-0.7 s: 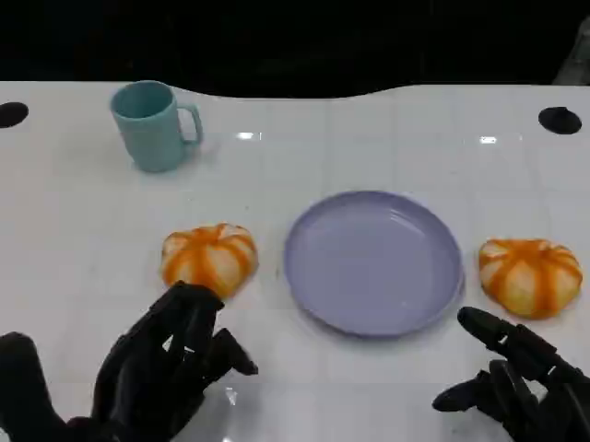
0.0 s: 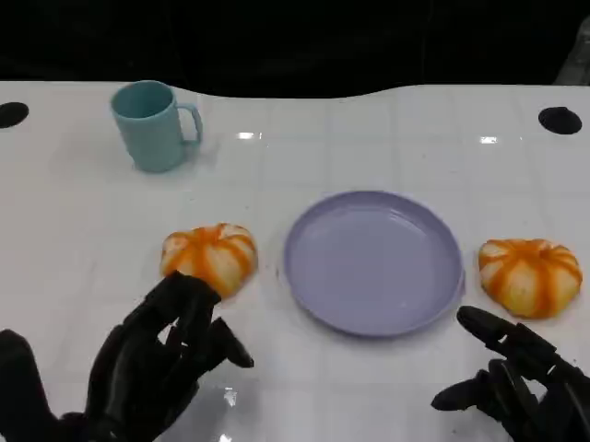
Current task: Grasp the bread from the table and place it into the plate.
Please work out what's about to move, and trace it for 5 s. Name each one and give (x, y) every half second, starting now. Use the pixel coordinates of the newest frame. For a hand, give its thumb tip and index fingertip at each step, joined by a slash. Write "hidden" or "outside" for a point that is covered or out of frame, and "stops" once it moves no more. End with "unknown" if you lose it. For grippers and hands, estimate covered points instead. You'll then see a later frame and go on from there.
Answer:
orange striped bread bun: (209, 262) (209, 262) (209, 262) (209, 262) (209, 262) (209, 262) (211, 260) (230, 225) (274, 195) (340, 209) (376, 226)
left robot hand: (252, 364)/(218, 298) (247, 324)/(243, 266) (240, 294)/(254, 232) (229, 278)/(244, 198) (227, 278)/(246, 199) (226, 282)/(244, 221) (224, 280)/(240, 230) (240, 245)/(254, 197) (279, 217)/(294, 169) (336, 230)/(365, 184) (369, 238)/(404, 190)

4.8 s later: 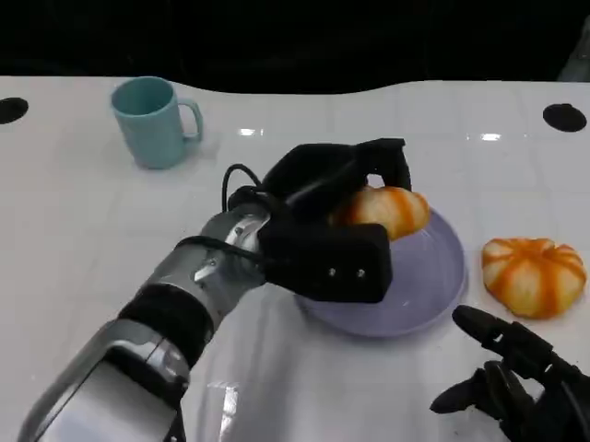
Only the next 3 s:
orange striped bread bun: (379, 217) (371, 239) (364, 261) (360, 274) stops
left robot hand: (371, 239)/(407, 193) (366, 238)/(400, 185) (362, 238)/(393, 176) (345, 254)/(366, 188) (309, 296)/(309, 229) (273, 337)/(253, 270) (251, 362)/(218, 295)

